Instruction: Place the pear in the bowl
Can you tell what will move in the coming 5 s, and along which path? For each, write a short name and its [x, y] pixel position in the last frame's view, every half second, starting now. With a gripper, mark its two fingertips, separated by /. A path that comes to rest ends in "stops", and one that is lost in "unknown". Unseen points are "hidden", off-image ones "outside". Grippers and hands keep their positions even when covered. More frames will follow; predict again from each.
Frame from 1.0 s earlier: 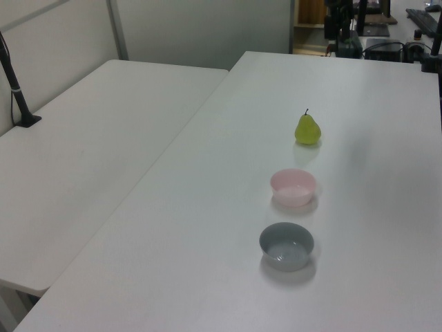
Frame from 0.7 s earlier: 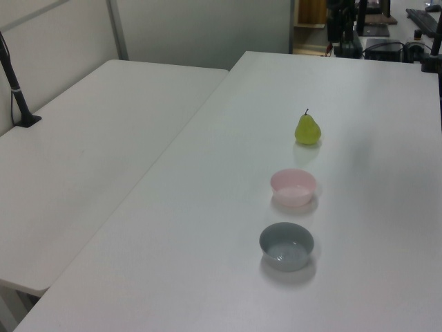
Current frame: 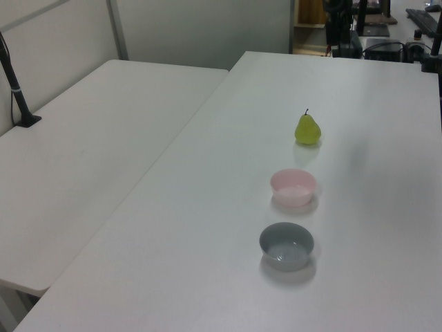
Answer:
green pear: [307, 130] [307, 130] [307, 130] [308, 130] [307, 126] [306, 120] [313, 83] [307, 78] [288, 103] [284, 137] [287, 161]
gripper: [347, 44]/[337, 58] [336, 53]/[327, 67] [321, 95]/[315, 110] [314, 120]/[309, 136] [313, 126]/[310, 139] [313, 122]/[310, 135] [320, 81]/[315, 92] [315, 76]/[309, 87] [295, 101]/[291, 113] [290, 134]/[288, 149] [293, 157]/[291, 173]

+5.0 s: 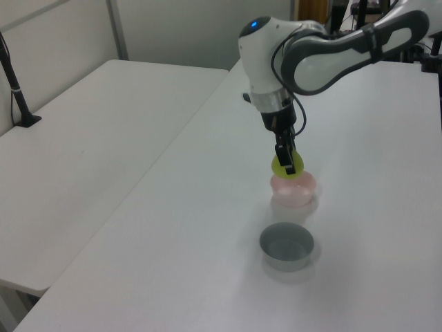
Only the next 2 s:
green pear: [287, 162] [290, 175] [291, 181] stops
gripper: [293, 157]/[292, 173] [297, 171]/[296, 187] [297, 167]/[296, 189] [300, 145]/[297, 166] [316, 86]/[311, 101]

